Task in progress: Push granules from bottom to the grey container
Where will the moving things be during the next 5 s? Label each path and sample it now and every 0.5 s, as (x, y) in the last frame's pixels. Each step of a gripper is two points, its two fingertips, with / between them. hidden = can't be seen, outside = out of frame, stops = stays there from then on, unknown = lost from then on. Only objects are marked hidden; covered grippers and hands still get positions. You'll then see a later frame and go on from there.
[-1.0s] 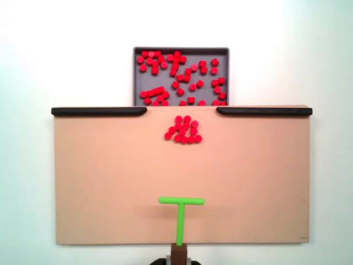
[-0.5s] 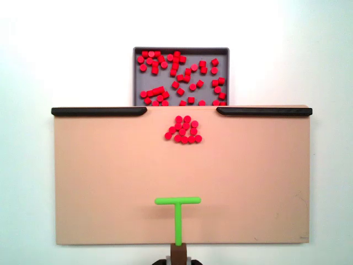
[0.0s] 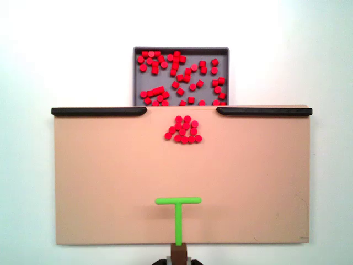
green T-shaped pusher with brown handle: (178, 232) (178, 232) (180, 232) (183, 233) (185, 233) (190, 212) (191, 198) (188, 191) (185, 185) (185, 177) (185, 168)
red cylindrical granule: (178, 139) (178, 139) (178, 139) (178, 139) (178, 139) (178, 139) (178, 139) (178, 139) (177, 137) (177, 134) (176, 131)
red cylindrical granule: (184, 140) (184, 140) (184, 140) (184, 140) (184, 140) (184, 140) (184, 140) (184, 140) (184, 138) (184, 135) (184, 132)
red cylindrical granule: (191, 139) (191, 139) (191, 139) (191, 139) (191, 139) (191, 139) (191, 139) (191, 139) (191, 138) (191, 135) (191, 131)
red cylindrical granule: (198, 139) (198, 139) (198, 139) (198, 139) (198, 139) (198, 139) (198, 139) (198, 139) (198, 137) (198, 134) (199, 131)
black robot gripper: (169, 256)/(189, 257) (168, 256)/(189, 257) (171, 256)/(191, 257) (173, 257)/(193, 257) (176, 257)/(196, 257) (181, 235)/(201, 235) (182, 220)/(201, 220) (179, 213)/(198, 213) (176, 207)/(195, 207) (176, 198)/(195, 199) (176, 189)/(195, 190)

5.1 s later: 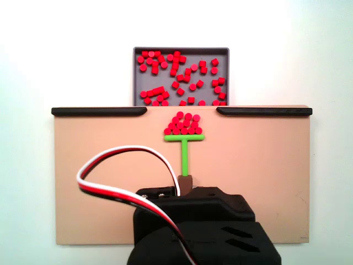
green T-shaped pusher with brown handle: (185, 166) (184, 161) (184, 156) (184, 148) (184, 140) (184, 130) (183, 151) (183, 193) (184, 225) stops
red cylindrical granule: (180, 115) (183, 102) (186, 90) (186, 85) stops
red cylindrical granule: (188, 116) (190, 104) (191, 92) stops
red cylindrical granule: (196, 118) (196, 106) (196, 94) (212, 92) stops
red cylindrical granule: (175, 120) (174, 116) (173, 113) (173, 94) (173, 80) stops
red cylindrical granule: (186, 123) (187, 119) (188, 114) (187, 103) (188, 97) stops
red cylindrical granule: (172, 126) (170, 122) (169, 119) (168, 114) (165, 106) (163, 103) stops
red cylindrical granule: (180, 125) (180, 120) (180, 115) (177, 100) (175, 89) (172, 90) stops
red cylindrical granule: (194, 125) (194, 120) (195, 115) (199, 99) (201, 92) stops
red cylindrical granule: (167, 131) (165, 127) (163, 122) (160, 118) stops
red cylindrical granule: (176, 131) (176, 126) (175, 120) (176, 113) (173, 105) (171, 102) stops
red cylindrical granule: (184, 131) (184, 126) (184, 120) (183, 113) (184, 106) (185, 103) stops
red cylindrical granule: (191, 131) (191, 126) (191, 120) (191, 113) (192, 106) (193, 103) stops
red cylindrical granule: (199, 130) (199, 125) (199, 120) (200, 113) (199, 103) (198, 98) stops
black robot gripper: (176, 188)/(195, 188) (176, 182)/(194, 183) (176, 177)/(194, 177) (175, 169)/(193, 170) (175, 161)/(193, 162) (175, 150)/(193, 151) (173, 174)/(192, 175) (173, 217)/(193, 217) (174, 248)/(195, 249) stops

